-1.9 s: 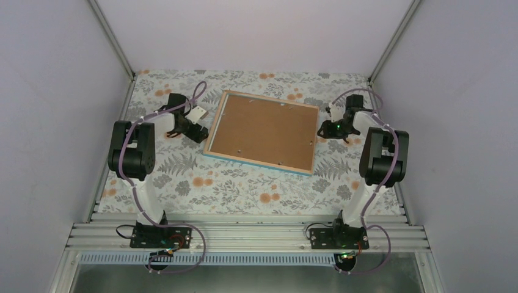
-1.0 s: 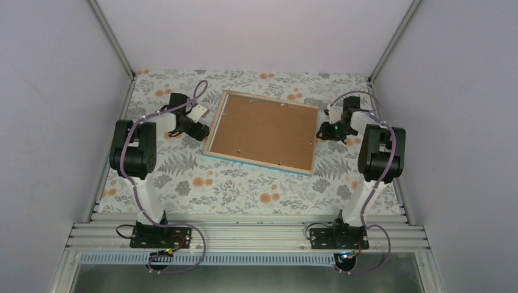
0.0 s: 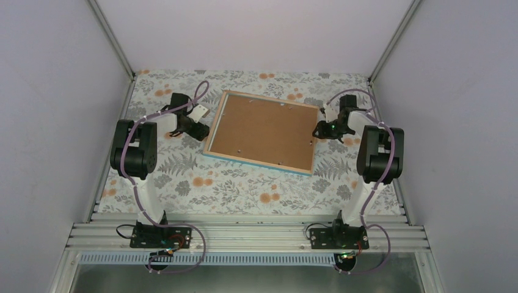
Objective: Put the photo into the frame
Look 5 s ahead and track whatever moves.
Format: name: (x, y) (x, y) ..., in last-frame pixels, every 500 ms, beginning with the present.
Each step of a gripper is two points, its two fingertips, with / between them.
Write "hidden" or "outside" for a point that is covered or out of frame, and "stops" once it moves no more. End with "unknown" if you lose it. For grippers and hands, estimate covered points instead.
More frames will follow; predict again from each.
robot's left gripper: (195, 124)/(209, 134) (195, 124)/(210, 133) (196, 124)/(210, 133) (197, 123)/(210, 133) (200, 124)/(211, 132) (203, 125)/(214, 134) (201, 131)/(214, 142) (199, 83)/(216, 104) (229, 133)/(235, 155) (232, 142)/(236, 164) (232, 144)/(236, 166)
robot's right gripper: (314, 134)/(320, 135) (315, 135)/(320, 136) (317, 134)/(321, 135) (316, 136)/(321, 136) (316, 136)/(320, 136) (314, 134)/(319, 134) (312, 136)/(320, 136) (305, 102)/(324, 90) (294, 149)/(301, 131) (289, 164)/(293, 143) (289, 170)/(291, 148)

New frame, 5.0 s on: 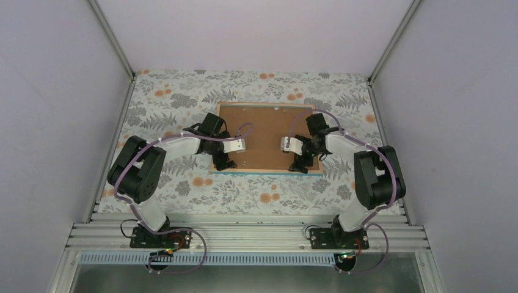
robot's left gripper: (232, 144)/(236, 166) (234, 145)/(236, 167) (231, 147)/(234, 167) (236, 160)/(236, 179) (240, 162)/(238, 178) (244, 162)/(242, 177) (248, 165)/(246, 175) (247, 170)/(244, 176) (241, 170)/(235, 184) (234, 169)/(229, 183) (234, 169)/(230, 182)
robot's right gripper: (289, 170)/(291, 148) (285, 164)/(289, 147) (274, 159)/(278, 145) (264, 173)/(265, 162) (256, 160)/(258, 156) (254, 160)/(255, 158) (254, 160)/(255, 159) (253, 161)/(254, 160) (262, 162)/(265, 156) (277, 170)/(280, 155) (278, 183)/(276, 167)

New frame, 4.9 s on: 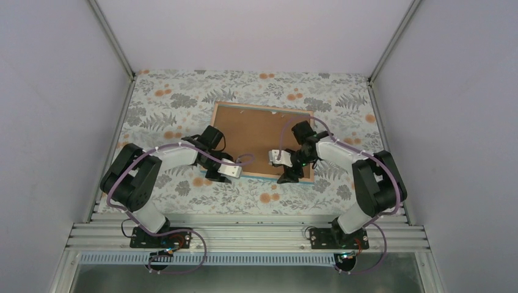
wooden picture frame with brown backing: (261, 142) (261, 142) (260, 145) (259, 151) (257, 156) stops
robot's left gripper: (234, 169)/(230, 182) (234, 169)/(231, 180) (234, 171)/(232, 179) (216, 130)/(222, 146) (192, 131)/(205, 140) (196, 138)/(202, 149) (207, 134)/(209, 145) (209, 142)/(210, 151) (209, 145)/(208, 149) (211, 143)/(209, 148) (217, 105)/(219, 120)
robot's right gripper: (278, 182)/(276, 166) (279, 182)/(276, 174) (280, 182)/(278, 177) (281, 197)/(277, 186) (254, 163)/(255, 151) (234, 158)/(236, 153) (244, 169)/(245, 165) (248, 180)/(248, 176) (249, 181)/(249, 178) (249, 182)/(249, 179) (246, 176)/(246, 172)

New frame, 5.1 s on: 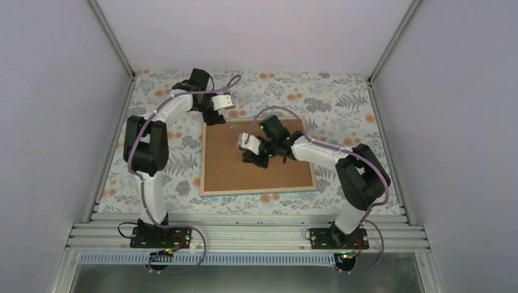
robot's left gripper: (221, 108)/(225, 122) (225, 115)/(230, 128) (229, 116)/(234, 127) (230, 118)/(231, 123) (231, 118)/(233, 123) stops
robot's right gripper: (243, 160)/(244, 157) (252, 145)/(254, 143) (254, 146)/(255, 145) (254, 146)/(255, 145) (254, 146)/(255, 145) (255, 133)/(262, 125) (264, 117)/(276, 108) (275, 125)/(285, 114) (275, 124)/(286, 116) (275, 124)/(284, 117) (276, 121)/(281, 117)

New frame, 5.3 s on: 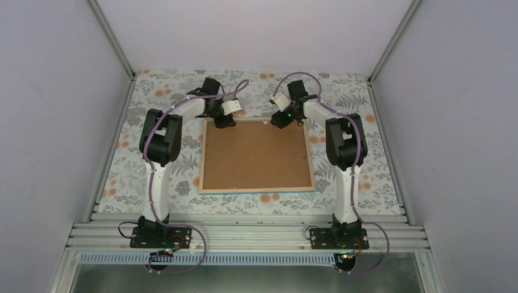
robot's right gripper: (272, 123)/(281, 116) (277, 124)/(284, 118) (282, 126)/(285, 120) (282, 125)/(285, 121) (286, 127)/(291, 119) (286, 127)/(290, 119) (282, 127)/(284, 121) (282, 125)/(284, 121) (294, 121)/(306, 110) (306, 161)/(320, 156) (307, 150)/(309, 150)

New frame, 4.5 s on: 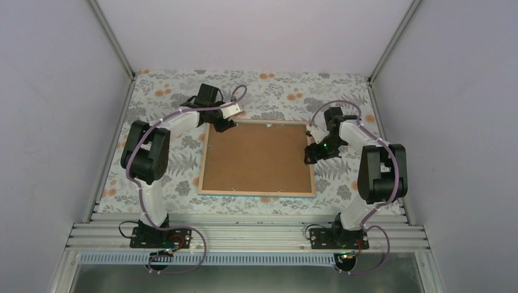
wooden picture frame with brown backing: (257, 158) (258, 157) (257, 148) (258, 148) (259, 148) (258, 147) (258, 147) (258, 147) (255, 150) (250, 154) (249, 155)
robot's left gripper: (231, 113)/(236, 125) (228, 117)/(233, 128) (224, 122)/(230, 133) (234, 130)/(238, 141) (234, 133)/(238, 143) (234, 131)/(238, 142) (235, 130)/(239, 141) (231, 125)/(237, 138) (230, 103)/(240, 113) (232, 107)/(239, 114) (237, 114)/(241, 120)
robot's right gripper: (306, 162)/(320, 158) (307, 147)/(308, 147) (297, 125)/(310, 122) (299, 130)/(309, 129) (300, 131)/(309, 129) (304, 129)/(306, 128) (301, 125)/(312, 122) (302, 114)/(316, 111) (295, 132)/(307, 130) (292, 144)/(303, 141) (292, 147)/(302, 144)

